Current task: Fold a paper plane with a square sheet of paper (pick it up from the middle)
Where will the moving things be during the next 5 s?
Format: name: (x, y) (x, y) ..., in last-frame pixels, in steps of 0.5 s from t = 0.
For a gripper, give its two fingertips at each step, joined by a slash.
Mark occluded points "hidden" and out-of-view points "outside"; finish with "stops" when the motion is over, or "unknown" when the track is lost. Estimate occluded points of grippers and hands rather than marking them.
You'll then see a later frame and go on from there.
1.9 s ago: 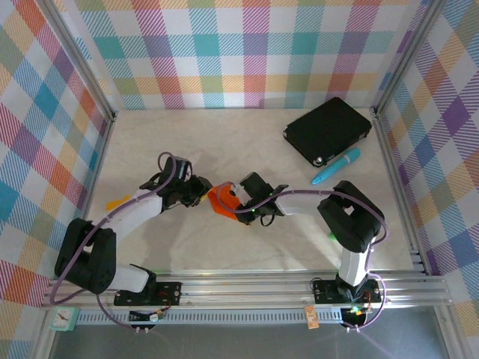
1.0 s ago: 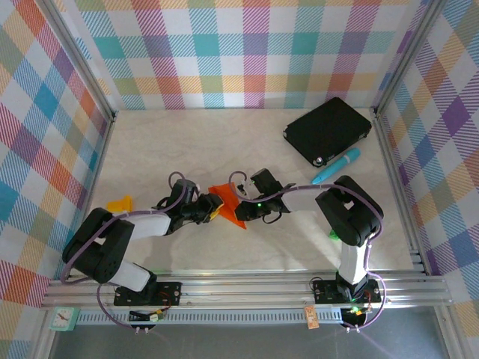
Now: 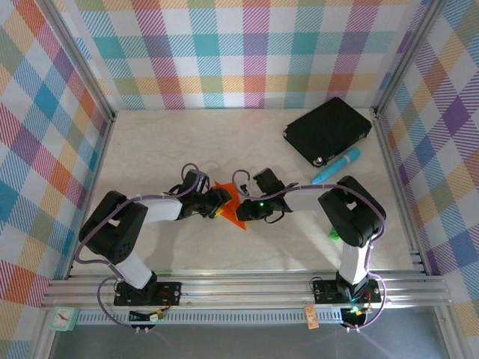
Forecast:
robot's left gripper: (223, 208)/(231, 201) (224, 208)/(232, 201) (224, 208)/(232, 201) (224, 208)/(232, 201) (224, 208)/(232, 201) (224, 208)/(232, 201) (223, 209)/(232, 201) (223, 209)/(231, 202) (219, 210)/(228, 202) (225, 202)/(228, 199) (234, 201)/(235, 200)

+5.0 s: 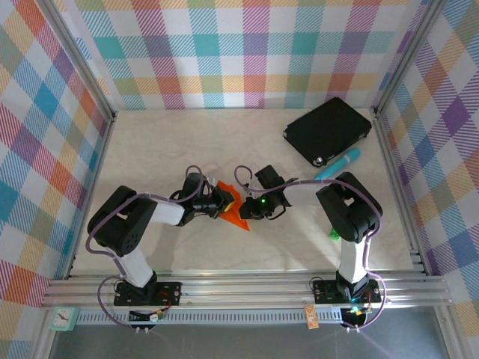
robot's right gripper: (239, 218)/(241, 219) (241, 218)/(244, 219) (243, 222)/(247, 222) (245, 222)/(247, 223) (245, 222)/(246, 223) (244, 221)/(247, 222) stops

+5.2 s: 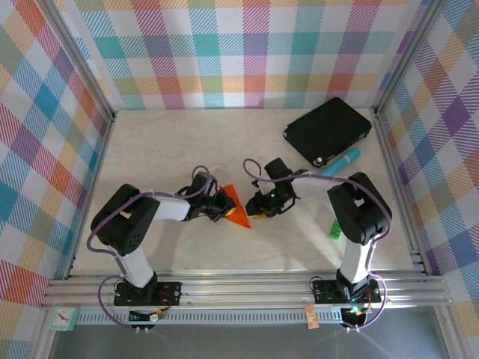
robot's right gripper: (246, 216)/(252, 217) (240, 207)/(246, 208) (240, 212)/(244, 212) (241, 213)/(245, 213) (241, 213)/(245, 213) (242, 213)/(245, 213) (241, 213)/(245, 213) (242, 210)/(248, 210) (238, 217)/(241, 217) (236, 214)/(238, 214) (235, 214)/(237, 214)

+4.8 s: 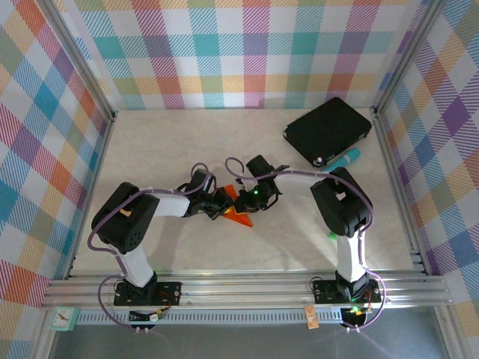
robot's right gripper: (235, 213)/(237, 213) (237, 217)/(239, 217) (240, 223)/(242, 223) (242, 226)/(245, 226) (241, 219)/(244, 219) (239, 216)/(240, 216) (246, 226)/(248, 226) (251, 232)/(253, 233) (244, 218)/(246, 218) stops

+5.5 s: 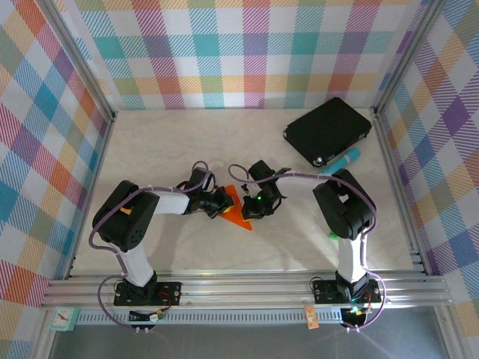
orange folded paper: (230, 206) (229, 205) (229, 204) (229, 203) (229, 202) (228, 200) (227, 188) (226, 179) (225, 177) (215, 177) (203, 178)
robot's left gripper: (233, 205)/(233, 205) (221, 196)/(221, 196) (202, 184)/(202, 183) (187, 183)/(192, 177) (189, 211)/(199, 198) (195, 208)/(205, 195) (215, 196)/(223, 187) (229, 184)/(233, 179) (231, 179)/(232, 178) (229, 180)/(229, 179) (212, 174)/(214, 174)
robot's right gripper: (246, 220)/(246, 220) (247, 221)/(247, 221) (245, 219)/(246, 219) (236, 195)/(244, 195) (237, 201)/(244, 200) (235, 200)/(235, 200) (234, 176)/(234, 176) (234, 175)/(234, 175) (235, 175)/(235, 175) (245, 168)/(251, 173) (262, 169)/(276, 174)

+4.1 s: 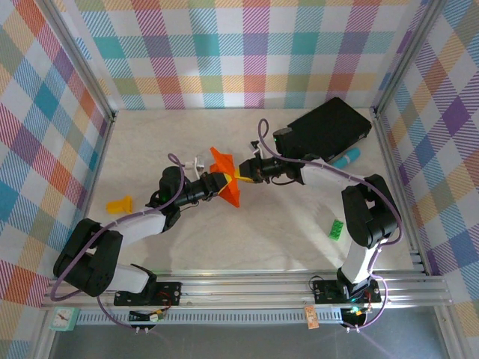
orange folded paper: (225, 177) (213, 177) (201, 178) (200, 181) (214, 190) (220, 194) (221, 195) (221, 196) (222, 195) (231, 192) (243, 196)
robot's left gripper: (230, 179)/(232, 178) (227, 178)/(228, 178) (208, 178)/(210, 178) (205, 187)/(206, 188) (214, 192)/(216, 194) (215, 194)/(219, 198) (222, 201)/(231, 204) (210, 205)/(216, 205) (207, 201)/(212, 200) (221, 200)/(223, 199) (235, 205)/(235, 205)
robot's right gripper: (235, 175)/(236, 176) (248, 167)/(255, 173) (266, 170)/(281, 175) (282, 173)/(297, 181) (285, 174)/(300, 183) (284, 176)/(298, 185) (284, 176)/(298, 186) (282, 178)/(295, 187) (280, 178)/(293, 188) (271, 188)/(281, 195) (252, 205)/(252, 205)

